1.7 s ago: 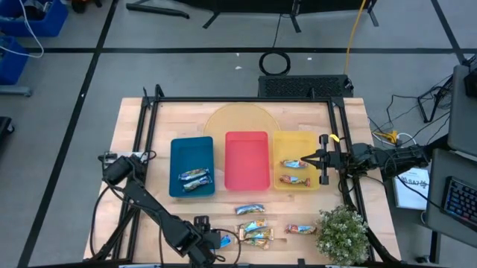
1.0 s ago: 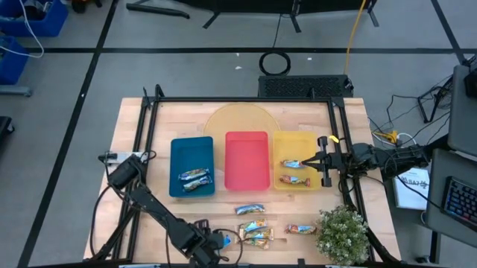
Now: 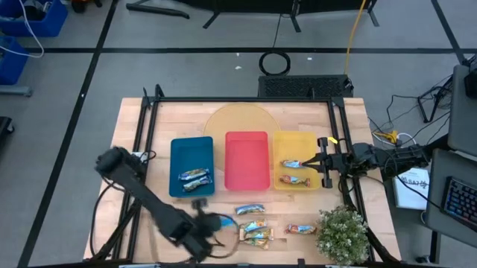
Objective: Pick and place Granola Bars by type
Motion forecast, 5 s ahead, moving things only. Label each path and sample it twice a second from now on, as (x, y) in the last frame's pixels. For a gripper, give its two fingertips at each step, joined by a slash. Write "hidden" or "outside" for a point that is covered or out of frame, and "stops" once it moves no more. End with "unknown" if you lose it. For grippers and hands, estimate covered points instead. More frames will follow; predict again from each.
bright blue granola bar: (219, 224) (209, 207) (198, 190) (192, 181) stops
robot's left gripper: (212, 221)/(212, 224) (183, 170)/(184, 171) (187, 180)/(188, 184) (205, 168)/(209, 181) (202, 174)/(202, 175) (199, 169)/(199, 169) (197, 162)/(197, 162) (200, 157)/(200, 157) (200, 156)/(200, 156) (190, 159)/(190, 159) (185, 158)/(185, 159)
robot's right gripper: (303, 164)/(303, 164) (303, 164)/(303, 164) (303, 164)/(303, 164) (302, 164)/(302, 164) (303, 164)/(303, 164) (303, 163)/(303, 163) (306, 149)/(306, 149) (284, 148)/(284, 148) (277, 181)/(277, 181) (287, 184)/(287, 184) (290, 208)/(290, 208)

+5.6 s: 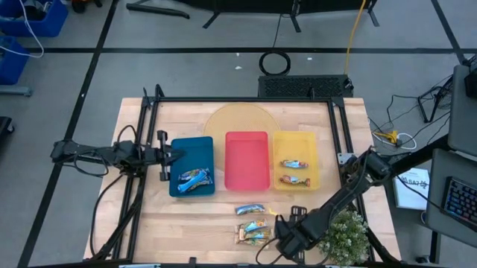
robot's left gripper: (187, 153)/(187, 155) (187, 153)/(187, 155) (188, 153)/(188, 155) (188, 153)/(188, 155) (188, 153)/(188, 155) (188, 154)/(188, 156) (188, 153)/(188, 155) (187, 152)/(187, 154) (188, 149)/(188, 150) (208, 169)/(208, 171) (245, 205)/(244, 212)
robot's right gripper: (293, 242)/(294, 228) (296, 234)/(297, 220) (292, 233)/(292, 229) (283, 223)/(283, 222) (284, 163)/(284, 161) (291, 168)/(292, 165) (281, 167)/(282, 161) (293, 150)/(293, 149) (296, 154)/(296, 154) (294, 157)/(294, 157) (294, 157)/(294, 157)

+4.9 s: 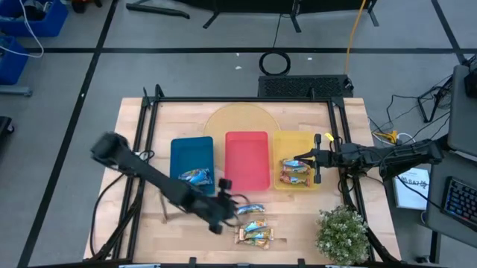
light blue granola bar: (250, 209) (250, 209) (250, 209) (252, 210) (254, 171) (247, 168) stops
robot's left gripper: (239, 202)/(238, 207) (247, 209)/(244, 223) (247, 201)/(246, 214) (250, 208)/(250, 210) (250, 170)/(250, 171) (244, 168)/(244, 168) (247, 168)/(246, 176) (208, 158)/(208, 158) (196, 162)/(196, 162) stops
robot's right gripper: (294, 157)/(294, 157) (294, 157)/(294, 157) (295, 155)/(295, 155) (295, 155)/(295, 155) (295, 155)/(295, 155) (294, 155)/(294, 155) (294, 155)/(294, 155) (295, 155)/(295, 155) (295, 148)/(295, 148) (278, 162)/(278, 162) (258, 218)/(258, 218)

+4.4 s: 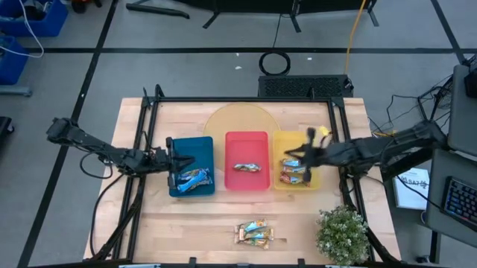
green and blue granola bar: (252, 226) (252, 226) (252, 226) (252, 226) (252, 226) (251, 225) (248, 208) (242, 167) (244, 157) (248, 156) (248, 156)
robot's right gripper: (284, 152)/(284, 152) (260, 211)/(260, 211) (259, 226)/(256, 218) (258, 227)/(255, 219) (259, 227)/(256, 218) (255, 227)/(253, 221) (249, 208)/(249, 206) (246, 158)/(246, 156) (247, 157)/(247, 156) (251, 158)/(251, 151) (280, 157)/(280, 157)

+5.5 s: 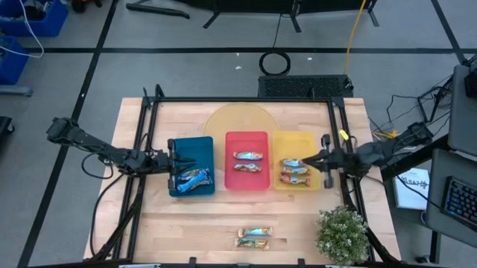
gold and blue granola bar: (256, 232) (256, 232) (256, 232) (255, 232) (254, 232) (253, 226) (253, 205) (250, 168) (246, 160) stops
robot's left gripper: (196, 161)/(197, 164) (196, 160)/(197, 163) (204, 172)/(205, 176) (247, 221)/(246, 227) (253, 220)/(252, 234) (250, 215)/(250, 227) (253, 208)/(252, 209) (244, 165)/(244, 166) (244, 161)/(244, 165) (245, 167)/(244, 174) (203, 161)/(203, 161)
robot's right gripper: (302, 160)/(302, 160) (309, 150)/(309, 150) (302, 155)/(302, 155) (301, 160)/(301, 160) stops

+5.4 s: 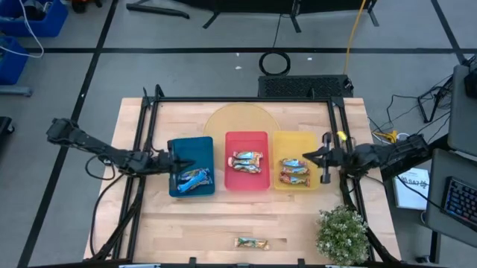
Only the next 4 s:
green and gold granola bar: (252, 243) (252, 243) (252, 243) (252, 243) (252, 243) (250, 240) (247, 223) (243, 165) (245, 161)
robot's right gripper: (303, 155)/(303, 155) (281, 154)/(281, 154) (259, 215)/(258, 211) (254, 244)/(252, 230) (257, 253)/(255, 239) (256, 245)/(254, 235) (248, 224)/(248, 222) (248, 166)/(248, 164) (249, 166)/(250, 160)

